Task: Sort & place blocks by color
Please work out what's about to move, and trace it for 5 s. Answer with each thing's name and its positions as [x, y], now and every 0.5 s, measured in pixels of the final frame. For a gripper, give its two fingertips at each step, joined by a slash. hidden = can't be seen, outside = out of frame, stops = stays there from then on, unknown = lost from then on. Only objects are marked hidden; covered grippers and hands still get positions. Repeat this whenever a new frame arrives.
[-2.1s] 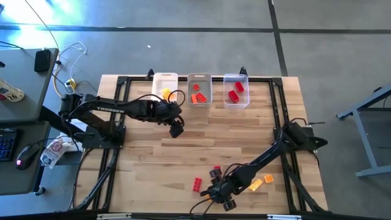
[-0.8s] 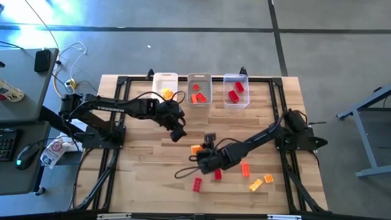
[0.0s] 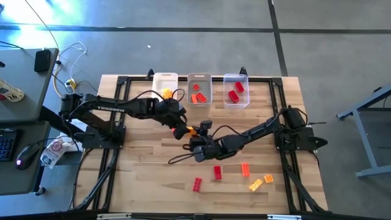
yellow block: [191, 131] [190, 128] [189, 125] [180, 107] [172, 94] [171, 91] [171, 92] [171, 93] [170, 95] hidden [170, 95]
yellow block: [166, 94] [166, 94] [166, 94] [166, 94] hidden hidden hidden hidden hidden hidden [158, 94]
robot's left gripper: [187, 126]/[190, 131] [188, 126]/[189, 129] [185, 121]/[186, 124] [176, 106]/[178, 108] [165, 91]/[167, 92] [162, 88]/[163, 90] [162, 88]/[166, 91] [163, 89]/[168, 94] [167, 91]/[172, 97] [174, 102]/[177, 109] [176, 109]/[179, 116]
robot's right gripper: [192, 132]/[192, 128] [192, 129]/[192, 125] [191, 132]/[192, 125] [195, 137]/[197, 129] [200, 140]/[202, 133] [200, 140]/[202, 133] [201, 147]/[202, 139] [211, 152]/[213, 144] [226, 153]/[229, 145] [236, 161]/[239, 153] [222, 176]/[226, 168]

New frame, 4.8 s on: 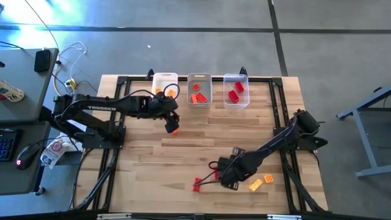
red block: [218, 172] hidden [218, 172] hidden hidden hidden hidden [214, 123] hidden hidden hidden
robot's right gripper: [230, 173]/[232, 165] [217, 174]/[223, 169] [214, 170]/[221, 168] [214, 171]/[222, 169] [214, 172]/[221, 170] [216, 173]/[223, 171] [217, 165]/[221, 162] [214, 133]/[217, 129] [223, 109]/[225, 106] [237, 101]/[240, 98] [233, 95]/[236, 93]

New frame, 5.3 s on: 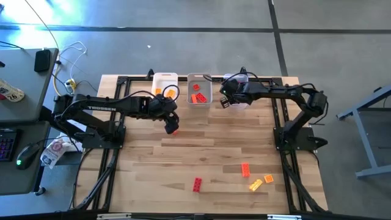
orange block: [175, 128] [175, 128] hidden hidden hidden hidden hidden [191, 120] [193, 107] [196, 95] [199, 92]
robot's left gripper: [174, 111]/[178, 118] [167, 113]/[172, 119] [165, 119]/[171, 124] [166, 121]/[173, 124] [171, 125]/[177, 129] [172, 128]/[177, 132] [176, 128]/[177, 130] [187, 124]/[189, 126] [193, 110]/[195, 112] [196, 101]/[197, 103] [196, 94]/[198, 96]
robot's right gripper: [231, 97]/[236, 95] [230, 94]/[234, 91] [230, 85]/[237, 81] [230, 86]/[237, 81] [231, 87]/[238, 83] [232, 93]/[238, 89] [237, 110]/[242, 103] [239, 126]/[243, 118] [242, 139]/[245, 130] [248, 158]/[250, 149] [251, 177]/[252, 167]

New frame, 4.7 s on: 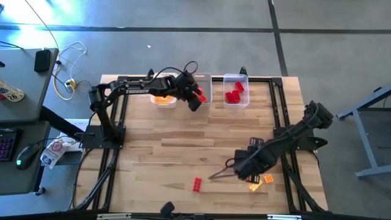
yellow block: [255, 185] hidden hidden hidden hidden hidden [235, 177] [227, 161] [227, 136] [220, 131] [215, 129]
robot's left gripper: [196, 98]/[198, 100] [196, 92]/[198, 95] [195, 93]/[198, 98] [198, 105]/[200, 110] [194, 103]/[196, 108] [187, 100]/[189, 106] [189, 107]/[190, 114] [195, 121]/[194, 128] [204, 127]/[201, 135] [210, 126]/[208, 135] [212, 127]/[209, 136]
robot's right gripper: [249, 166]/[251, 157] [254, 183]/[255, 173] [259, 193]/[258, 183] [257, 191]/[255, 182] [257, 189]/[254, 181] [254, 184]/[253, 182] [237, 178]/[238, 175] [228, 162]/[229, 159] [227, 139]/[229, 136] [220, 133]/[222, 130] [210, 133]/[211, 130]

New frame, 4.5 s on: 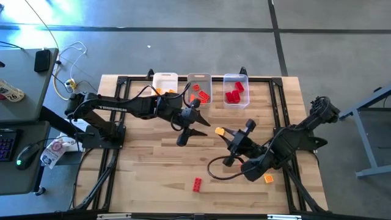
yellow block: [220, 131] [215, 129] [210, 126] [205, 122] [197, 108] [183, 94] [169, 83] [169, 84] [169, 83] [169, 83] [168, 87]
robot's left gripper: [210, 126]/[208, 135] [212, 127]/[209, 136] [211, 129]/[210, 134] [209, 126]/[208, 129] [195, 108]/[195, 111] [179, 97]/[181, 99] [167, 87]/[168, 89] [165, 89]/[166, 90] [167, 88]/[169, 90] [162, 84]/[166, 87] [164, 86]/[168, 90]
robot's right gripper: [220, 133]/[222, 130] [210, 133]/[211, 130] [206, 130]/[207, 128] [205, 131]/[209, 123] [214, 138]/[218, 131] [224, 147]/[228, 141] [231, 158]/[236, 153] [236, 166]/[242, 162] [240, 173]/[247, 170] [243, 176]/[249, 173] [244, 173]/[251, 171]

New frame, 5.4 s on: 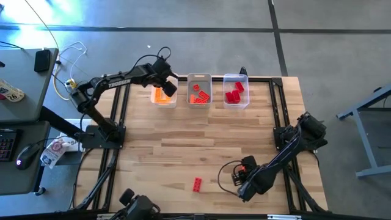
orange block: [245, 169] hidden hidden hidden [205, 127] [204, 117] [203, 100] [203, 93] [204, 95] stops
robot's left gripper: [165, 82]/[169, 86] [169, 83]/[174, 87] [176, 99]/[179, 104] [178, 111]/[180, 118] [180, 123]/[181, 130] [180, 131]/[180, 138] [181, 130]/[182, 138] [186, 125]/[187, 133] stops
robot's right gripper: [243, 173]/[250, 172] [243, 173]/[248, 172] [240, 168]/[244, 166] [229, 154]/[232, 152] [215, 138]/[218, 135] [199, 120]/[202, 117] [201, 99]/[204, 96] [204, 100]/[207, 97] [204, 99]/[208, 95] [208, 108]/[212, 103] [221, 135]/[225, 129]

